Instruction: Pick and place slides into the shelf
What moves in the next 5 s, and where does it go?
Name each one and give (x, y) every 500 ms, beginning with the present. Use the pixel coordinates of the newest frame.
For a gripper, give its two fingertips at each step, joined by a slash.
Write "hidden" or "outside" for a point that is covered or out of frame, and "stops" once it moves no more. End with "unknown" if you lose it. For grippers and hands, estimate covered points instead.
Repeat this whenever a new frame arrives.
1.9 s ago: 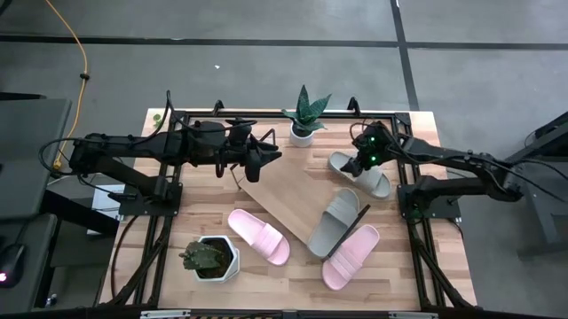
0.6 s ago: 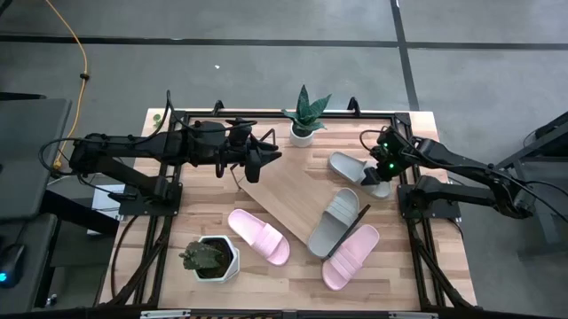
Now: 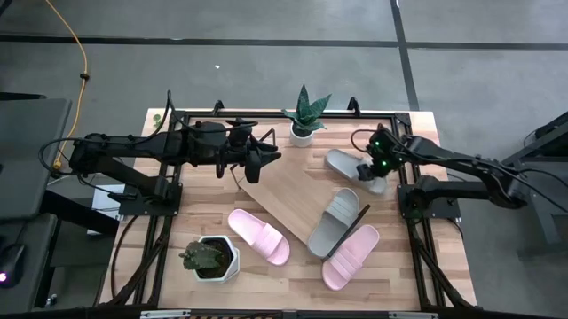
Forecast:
robot's right gripper: (359, 178)/(366, 177) (352, 163)/(359, 160) (365, 164)/(374, 162) (366, 168)/(374, 167) (363, 169)/(370, 170) (367, 170)/(374, 172) (364, 169)/(372, 171) (363, 168)/(370, 169) (369, 164)/(375, 166) (371, 154)/(375, 157) (371, 158)/(375, 162)

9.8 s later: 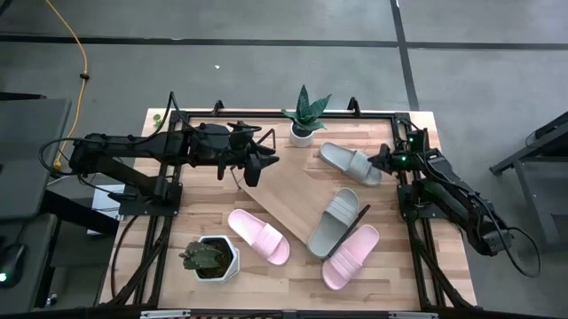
grey slide sandal: (350, 164) (349, 164) (349, 163) (348, 163) (348, 160) (349, 156) (348, 157) (342, 162) (331, 168) (321, 174) (316, 180)
robot's right gripper: (367, 160)/(371, 165) (363, 162)/(367, 167) (359, 159)/(362, 163) (360, 159)/(360, 160) (359, 155)/(359, 155) (362, 152)/(362, 152) (360, 155)/(360, 155) (355, 157)/(355, 157) (345, 164)/(345, 164) (331, 164)/(331, 164) (326, 168)/(326, 168)

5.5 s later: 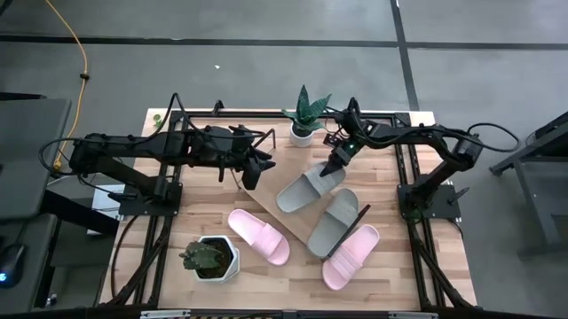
grey slide sandal: (311, 187) (313, 189) (313, 191) (312, 192) (311, 194) (308, 196) stops
robot's right gripper: (320, 176)/(320, 176) (322, 179)/(322, 179) (324, 180)/(324, 180) (322, 179)/(322, 179) (320, 184)/(320, 184) stops

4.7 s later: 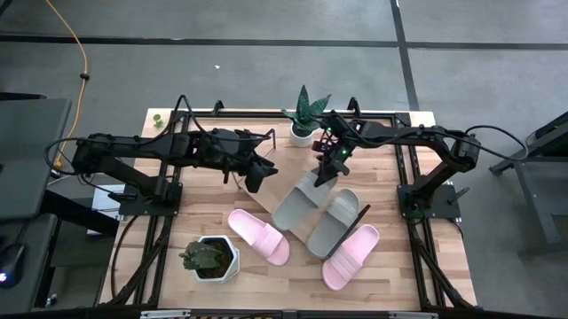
robot's right gripper: (315, 186)/(315, 186) (318, 189)/(318, 189) (319, 192)/(319, 192) (319, 192)/(319, 192) (320, 192)/(320, 190) (320, 191)/(320, 188) (320, 190)/(320, 187) (321, 182)/(322, 179) (320, 174)/(321, 171) (321, 164)/(323, 160) (317, 162)/(317, 162)

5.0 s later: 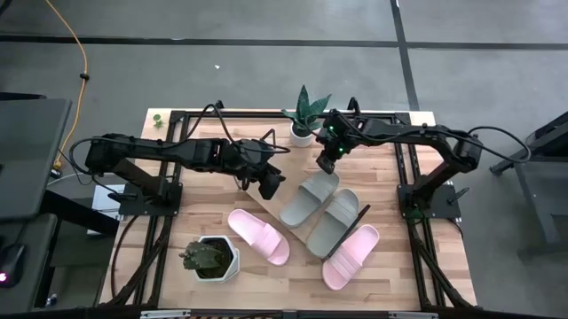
robot's left gripper: (281, 173)/(285, 179) (280, 174)/(284, 179) (280, 175)/(284, 181) (280, 176)/(284, 181) (280, 176)/(284, 181) (280, 176)/(284, 181) (279, 176)/(283, 182) (261, 178)/(264, 184) (247, 192)/(249, 199) (249, 204)/(252, 209) (253, 211)/(255, 215)
robot's right gripper: (317, 162)/(317, 162) (310, 167)/(310, 167) (304, 175)/(304, 175) (307, 181)/(307, 181) (308, 184)/(308, 184) (308, 185)/(308, 185) (299, 177)/(299, 177) (315, 176)/(315, 176) (334, 172)/(334, 171) (343, 176)/(343, 176) (351, 182)/(354, 176)

